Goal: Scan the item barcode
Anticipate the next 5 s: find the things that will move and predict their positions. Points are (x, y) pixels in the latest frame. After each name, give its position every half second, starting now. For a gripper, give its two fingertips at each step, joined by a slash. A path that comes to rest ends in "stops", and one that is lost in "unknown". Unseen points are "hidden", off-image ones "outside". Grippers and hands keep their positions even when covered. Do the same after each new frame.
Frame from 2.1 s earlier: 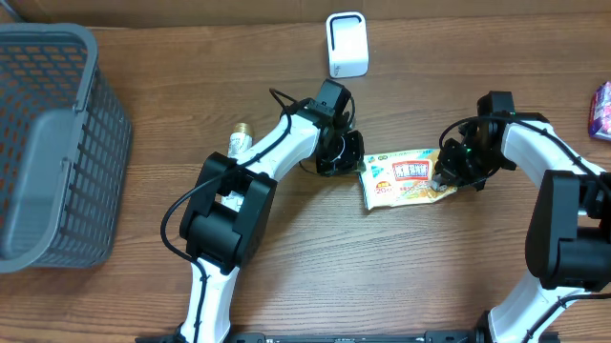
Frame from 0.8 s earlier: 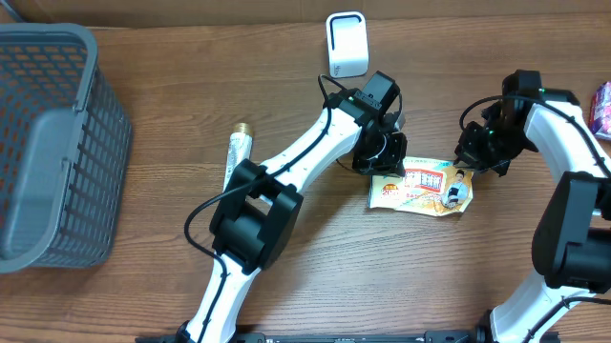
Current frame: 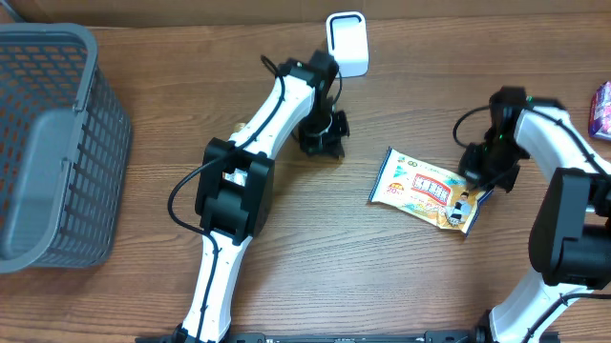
yellow printed packet with blue edges: (430, 191) (430, 191) (414, 183) (399, 175) (388, 174) (387, 175) (385, 178) (385, 176) (385, 157) (386, 107) (366, 61)
robot's left gripper: (341, 156)/(341, 156) (397, 175)/(397, 175) (381, 196)/(381, 196) (316, 146)/(316, 146) (297, 127)/(311, 124) (259, 126)/(300, 113) stops
robot's right gripper: (468, 191)/(468, 191) (456, 171)/(456, 171) (450, 199)/(450, 199) (424, 190)/(425, 190) (401, 160)/(427, 168) (372, 173)/(409, 168) (372, 177)/(408, 168) (390, 176)/(394, 175) (383, 154)/(384, 154) (394, 111)/(395, 111) (368, 64)/(368, 64)

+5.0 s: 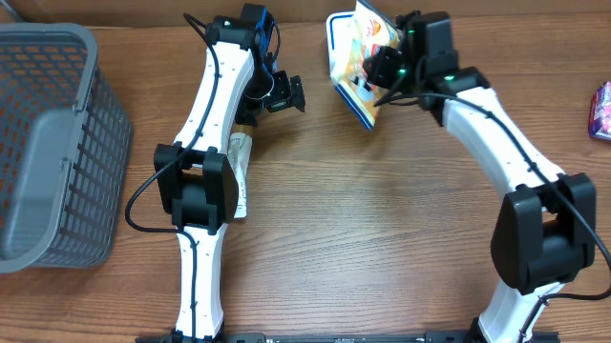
yellow printed packet with blue edges: (366, 61) (375, 52) (383, 44) (392, 35) (528, 122) (609, 182) (609, 201) hidden hidden hidden hidden
robot's left gripper: (259, 123)/(300, 110) (259, 123)/(300, 110) (259, 123)/(300, 110) (259, 123)/(300, 110) (259, 123)/(300, 110) (259, 123)/(300, 110) (259, 123)/(300, 110) (259, 123)/(300, 110) (259, 123)/(300, 110) (259, 123)/(300, 110) (235, 135)/(280, 123)
robot's right gripper: (368, 64)/(368, 64) (369, 24)/(369, 24) (365, 38)/(365, 38) (411, 21)/(412, 21) outside outside outside outside (530, 70)/(547, 111) (496, 69)/(518, 106) (496, 69)/(519, 106)

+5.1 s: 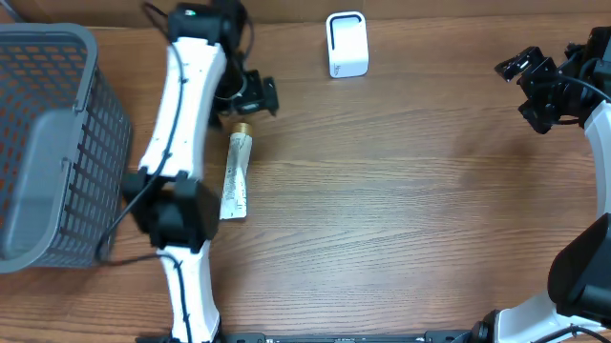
white tube with gold cap: (236, 172) (236, 172) (236, 172) (236, 172) (236, 172) (238, 173) (269, 169) (310, 163) (340, 175) (369, 187) (369, 187)
robot's left gripper: (222, 126)/(268, 112) (153, 143)/(205, 123) (192, 157)/(213, 149) (220, 151)/(244, 145) (230, 158)/(253, 154) (230, 162)/(243, 160) (270, 158)/(271, 158) (314, 156)/(314, 156) (329, 176)/(335, 174) (295, 152)/(326, 144) (270, 154)/(311, 142)

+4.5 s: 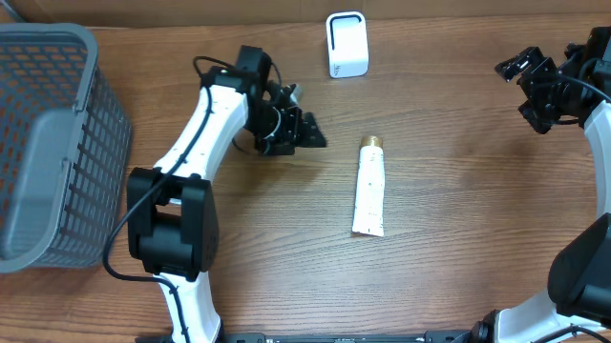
white tube with gold cap: (369, 187) (369, 187) (369, 187) (369, 187) (373, 187) (390, 181) (387, 173) (381, 170) (376, 169) (384, 167) (416, 159)
robot's left gripper: (295, 152)/(326, 144) (270, 154)/(311, 142) (240, 154)/(280, 137) (228, 157)/(267, 138) stops
robot's right gripper: (496, 69)/(519, 106) (496, 69)/(519, 106) (457, 76)/(484, 107) (348, 155)/(393, 150) (365, 176)/(394, 167) (384, 167)/(393, 166) (388, 147)/(388, 147) (375, 155)/(410, 155) (359, 164)/(395, 164) (377, 164)/(389, 165) (423, 152)/(434, 151)

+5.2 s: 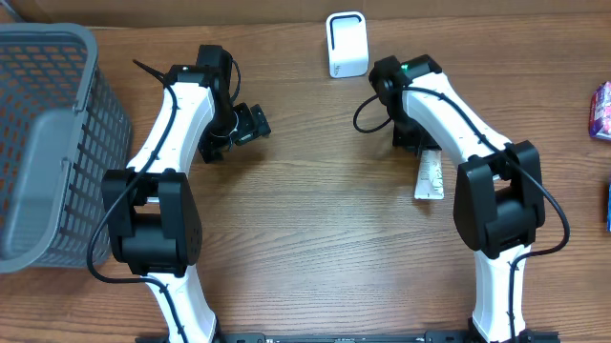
white tube with gold cap: (429, 155) (445, 161) (453, 165) (454, 164) (447, 163) (452, 168) (443, 176) (416, 180) (390, 179) stops
robot's right gripper: (430, 149)/(440, 148) (430, 158)/(449, 158) (432, 160)/(455, 158) (449, 150)/(477, 155) (435, 150)/(449, 156) (457, 164)/(462, 165) (451, 158)/(456, 159) (403, 167)/(423, 168) (361, 153)/(384, 157) (394, 143)/(434, 151) (376, 165)/(410, 171)

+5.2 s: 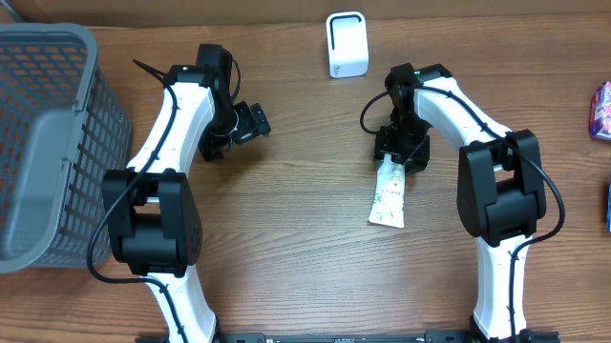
white tube with gold cap: (390, 179) (386, 177) (373, 120) (350, 81) (330, 63) (335, 47) (438, 43) (544, 88) (606, 151) (598, 169) (598, 164)
robot's right gripper: (379, 169)/(404, 174) (384, 167)/(395, 170) (375, 106)/(380, 107) (362, 29)/(366, 32) (352, 24)/(354, 27) (330, 37)/(332, 41) (435, 34)/(436, 37) outside outside outside outside

